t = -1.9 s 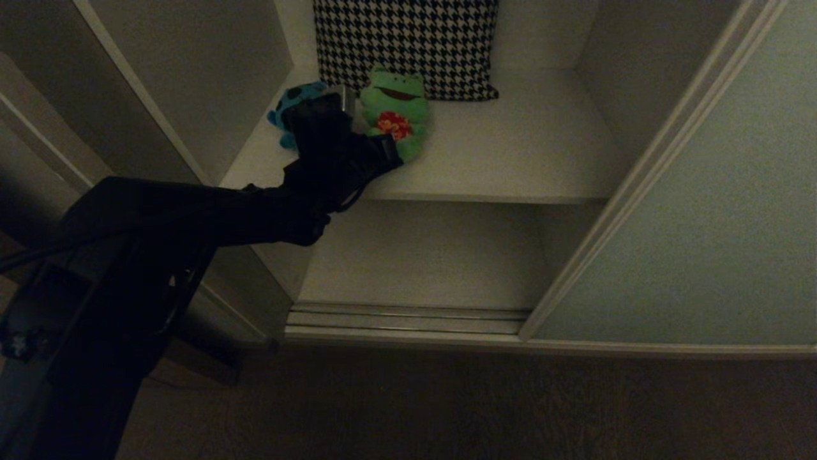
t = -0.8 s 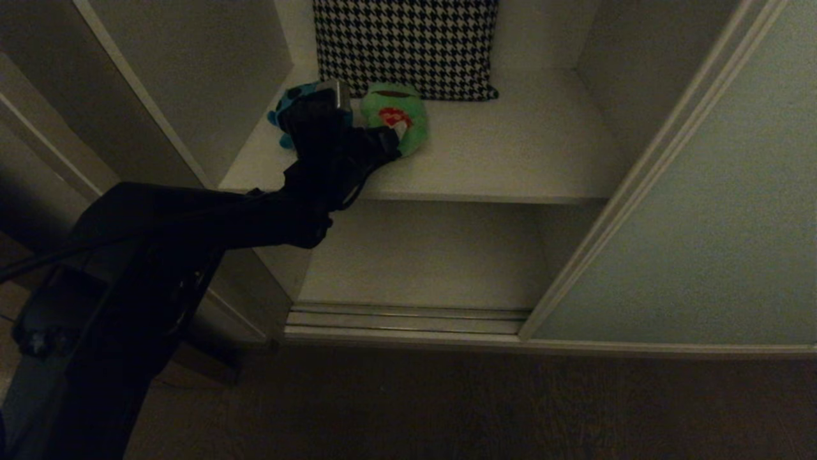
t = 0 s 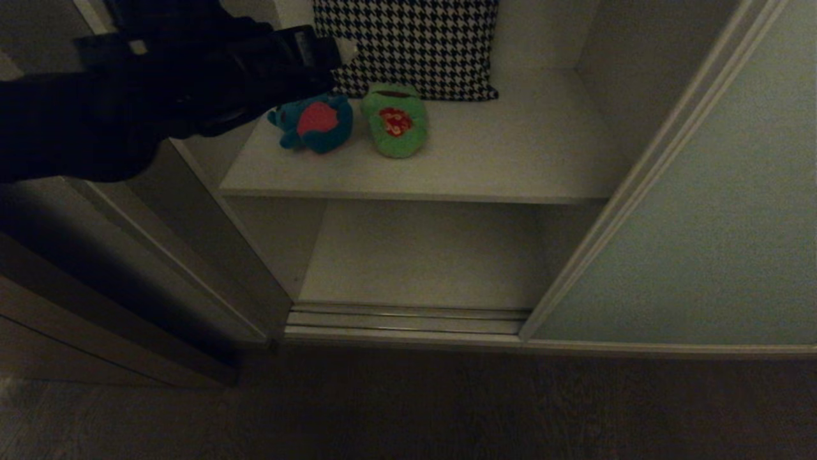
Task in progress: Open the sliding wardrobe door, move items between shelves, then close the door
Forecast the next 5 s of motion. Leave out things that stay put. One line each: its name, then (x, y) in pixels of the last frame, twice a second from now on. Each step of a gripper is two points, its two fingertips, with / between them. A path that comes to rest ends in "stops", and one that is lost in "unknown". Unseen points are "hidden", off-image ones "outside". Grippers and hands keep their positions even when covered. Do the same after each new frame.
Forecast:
robot's left gripper: (286, 62)/(351, 51) (74, 251)/(168, 268) outside outside outside outside outside stops

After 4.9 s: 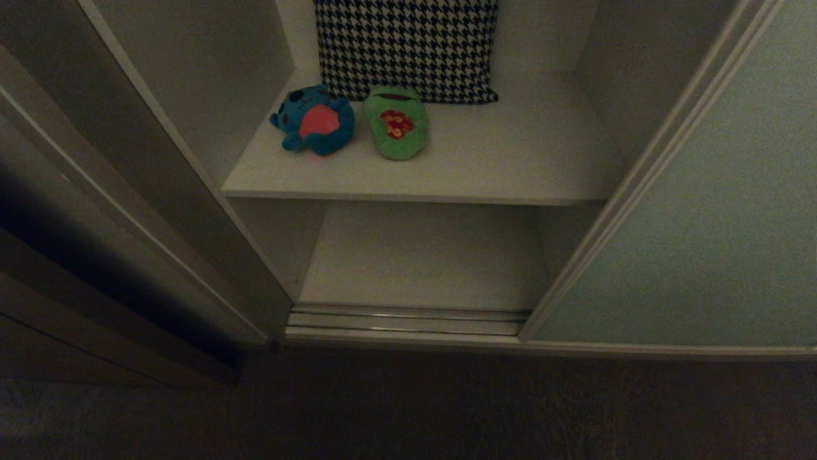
pale green sliding wardrobe door: (712, 204) (712, 204) (712, 204) (712, 204) (712, 204) (708, 202) (703, 198) (697, 195) (686, 190) (674, 184) (664, 180)
robot's right gripper: outside outside outside outside (796, 115)/(796, 116) (748, 116)/(748, 116) (715, 112)/(716, 113) (682, 113)/(683, 114) (679, 125)/(680, 125) (671, 58)/(672, 58) (620, 31)/(622, 31)

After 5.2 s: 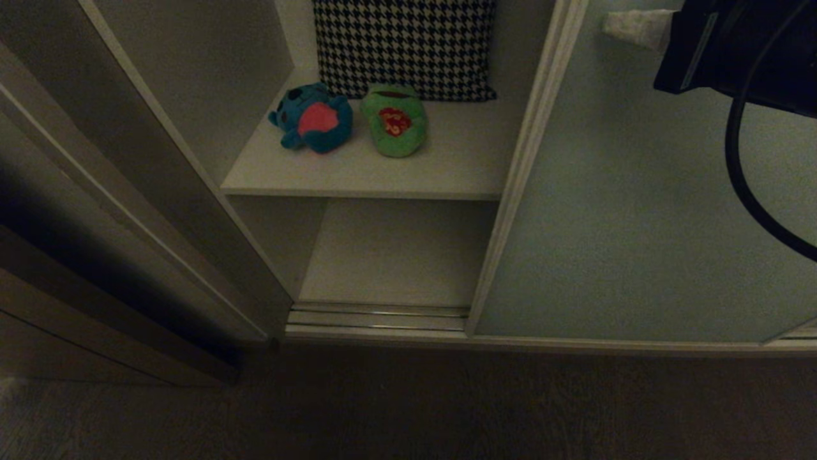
pale green sliding wardrobe door: (661, 179) (650, 175) (647, 174) (644, 173) (641, 172) (640, 172) (632, 170) (613, 166) (582, 161) (555, 157) (539, 155)
robot's right gripper: (613, 24)/(614, 23) (574, 20)/(576, 20) (490, 34)/(492, 34) (462, 25)/(464, 24) outside (531, 16)/(532, 16) (510, 26)/(512, 26) (426, 16)/(428, 16) (454, 7)/(456, 7) (709, 28)/(711, 28) outside

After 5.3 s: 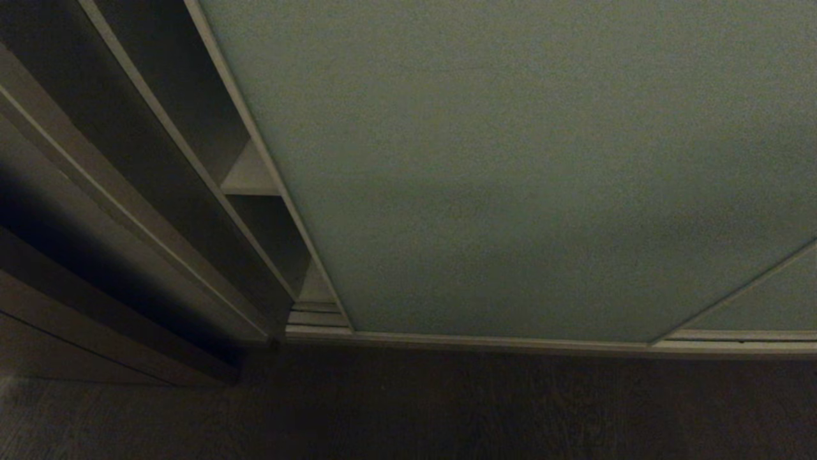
pale green sliding wardrobe door: (530, 153) (525, 152) (525, 152) (525, 152) (515, 151) (486, 147) (451, 143) (448, 143) (450, 142) (444, 141) (439, 141)

